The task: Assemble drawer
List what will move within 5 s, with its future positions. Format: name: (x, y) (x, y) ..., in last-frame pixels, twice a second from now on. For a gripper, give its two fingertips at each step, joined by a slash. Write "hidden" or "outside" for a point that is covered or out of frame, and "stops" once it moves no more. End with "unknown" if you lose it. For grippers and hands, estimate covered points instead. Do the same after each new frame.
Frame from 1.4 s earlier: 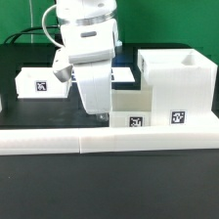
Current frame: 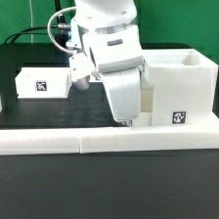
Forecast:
gripper: (120, 123)/(114, 103) (133, 124)/(125, 104) (125, 121)/(119, 101) (89, 93)/(90, 80) (71, 83)/(76, 74) (55, 82)/(71, 74) (39, 77)/(66, 71) (37, 77)/(69, 72) (44, 70)/(76, 66) (44, 71)/(76, 67) (50, 75)/(80, 72)

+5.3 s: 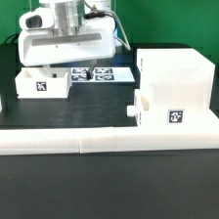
white drawer with knob: (44, 83) (44, 83) (45, 83) (50, 82) (53, 80) (66, 79) (72, 81) (85, 83) (90, 84) (96, 85) (101, 86)
gripper: (56, 82)/(85, 79) (56, 85)/(84, 82) (66, 84)/(75, 83) (69, 84)/(71, 84) (75, 79)/(77, 79) (88, 77)/(90, 77) (90, 78)/(92, 77) (94, 78)/(95, 77) (92, 79)/(93, 78) (88, 80)/(88, 79) (87, 83)/(87, 82)

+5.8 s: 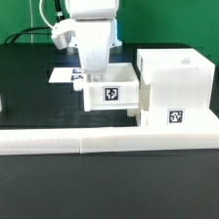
white drawer with knob: (110, 87) (113, 87) (115, 88) (117, 88) (117, 89) (118, 89) (121, 90) (123, 90) (127, 90) (130, 90) (132, 90)
gripper: (95, 82)/(95, 81) (97, 83)/(97, 82) (97, 84)/(97, 83) (102, 84)/(102, 83) (101, 85)/(101, 84) (101, 86)/(101, 85) (105, 86)/(105, 85) (105, 86)/(105, 85) (110, 87)/(110, 86) (111, 87)/(111, 86) (112, 88)/(111, 83)

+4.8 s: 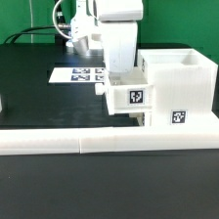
white drawer with knob: (132, 90) (132, 90) (131, 90) (131, 90) (131, 90) (133, 91) (139, 91) (140, 91) (141, 91) (141, 91) (146, 91)
gripper: (113, 87)/(113, 86) (114, 84)/(111, 73) (99, 60)/(95, 48) (89, 62)/(85, 50) (79, 88)/(78, 73) (97, 93)/(96, 76) (105, 93)/(106, 75) (107, 91)/(114, 73) (89, 93)/(91, 75) (90, 96)/(88, 78) (99, 97)/(100, 78)

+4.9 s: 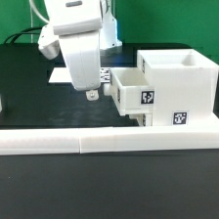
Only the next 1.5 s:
white drawer with knob: (141, 91) (163, 90) (166, 90) (166, 90)
gripper: (94, 96)/(94, 77) (126, 98)/(126, 80) (117, 99)/(120, 81) (92, 86)/(99, 71)

